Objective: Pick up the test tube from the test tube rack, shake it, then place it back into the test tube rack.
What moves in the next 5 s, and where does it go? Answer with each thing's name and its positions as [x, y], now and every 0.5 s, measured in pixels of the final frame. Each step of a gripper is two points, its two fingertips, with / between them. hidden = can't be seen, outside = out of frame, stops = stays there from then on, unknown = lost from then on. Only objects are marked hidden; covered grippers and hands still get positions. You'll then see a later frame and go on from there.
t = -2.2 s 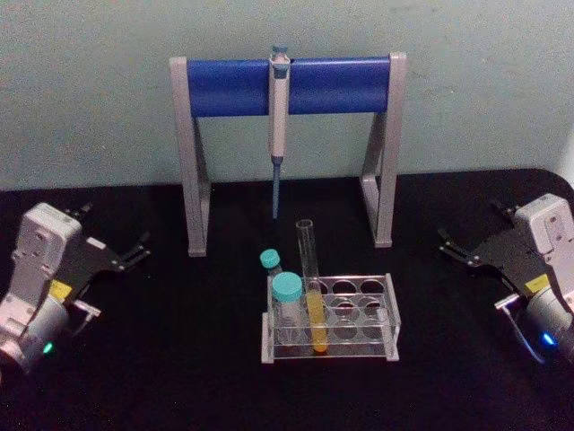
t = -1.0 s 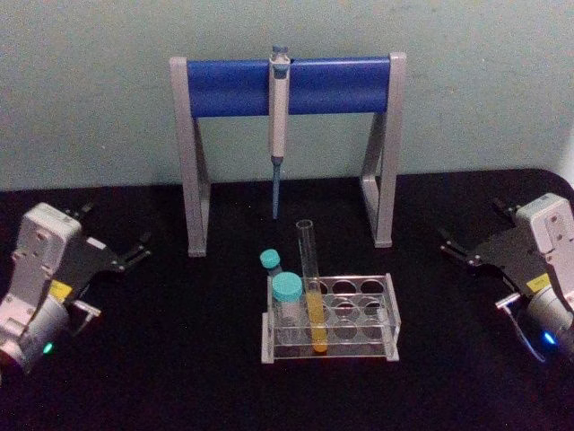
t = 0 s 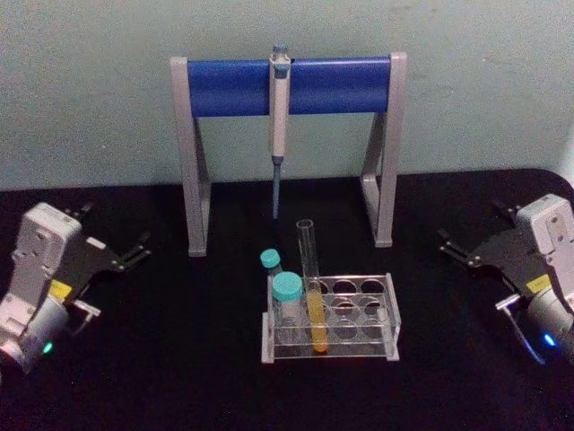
glass test tube with orange liquid: [312, 286] [312, 286] [312, 286] [312, 286] [312, 286] [312, 286] [312, 286] [313, 286] [313, 285] [315, 282] [320, 270]
robot's right gripper: [444, 232]/[496, 203] [418, 257]/[468, 225] [367, 278]/[411, 240] [320, 277]/[358, 237] [294, 276]/[329, 237] [286, 270]/[321, 233] [284, 268]/[318, 231] [285, 266]/[316, 233] [294, 257]/[309, 241] [299, 254]/[307, 245] [302, 249]/[310, 239]

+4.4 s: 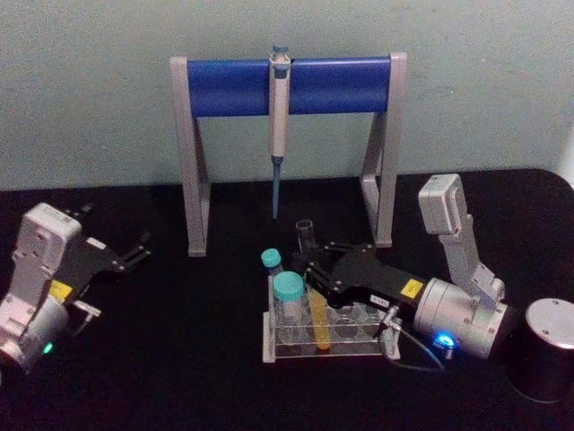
glass test tube with orange liquid: [314, 285] [319, 273] [324, 260] [332, 241] [343, 209] [368, 207] [350, 233] [337, 214] [357, 205] [370, 223] [361, 212]
robot's right gripper: [299, 254]/[307, 245] [301, 250]/[309, 240] [312, 242]/[320, 232] [329, 200]/[339, 189] [337, 176]/[348, 166] [361, 175]/[371, 166] [343, 210]/[352, 199] [326, 182]/[336, 172] [348, 173]/[358, 164] [358, 203]/[367, 193] [323, 196]/[333, 186]

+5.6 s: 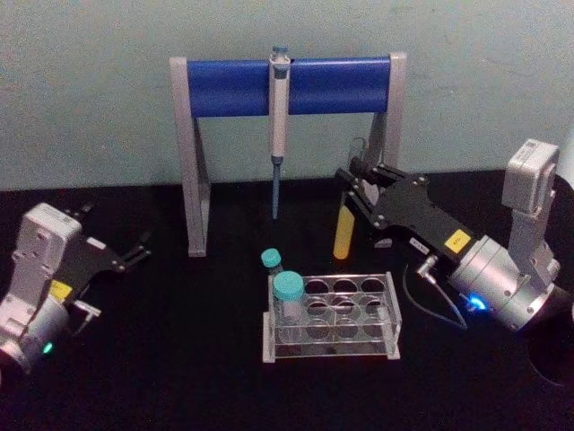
glass test tube with orange liquid: [350, 198] [366, 218] [355, 221] [335, 213] [350, 198] [350, 199] [350, 200] [345, 210] [335, 239] [330, 251] [327, 251]
robot's right gripper: [344, 170]/[354, 161] [362, 182]/[373, 172] [337, 212]/[347, 201] [331, 177]/[341, 167] [344, 170]/[355, 160] [344, 171]/[355, 162] [343, 171]/[354, 162] [339, 180]/[349, 170] [326, 214]/[334, 202] [323, 220]/[331, 210] [319, 220]/[328, 211]

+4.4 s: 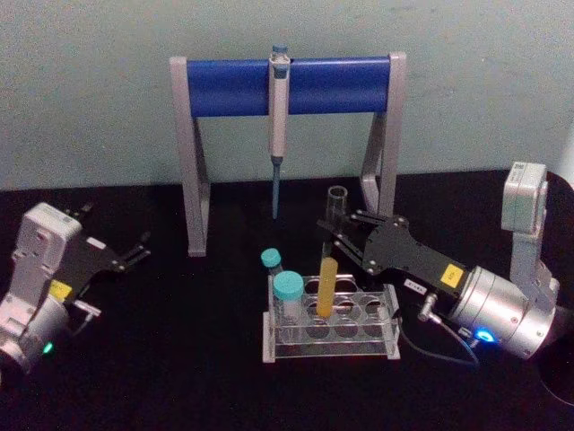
glass test tube with orange liquid: [331, 251] [328, 251] [325, 253] [320, 266] [319, 274] [319, 281] [319, 285] [315, 286] [310, 286] stops
robot's right gripper: [323, 221]/[331, 211] [319, 220]/[328, 210] [316, 223]/[324, 213] [311, 236]/[319, 226] [307, 246]/[316, 236] [308, 254]/[316, 244] [306, 259]/[315, 249] [304, 261]/[315, 247] [295, 270]/[322, 238] [293, 274]/[327, 234] [297, 253]/[332, 210]

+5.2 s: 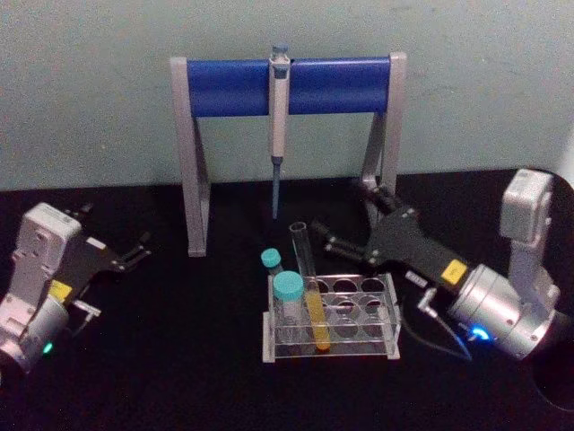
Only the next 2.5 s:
robot's right gripper: [317, 221]/[358, 180] [401, 193]/[458, 168] [420, 253]/[474, 236] [418, 277]/[471, 262] stops

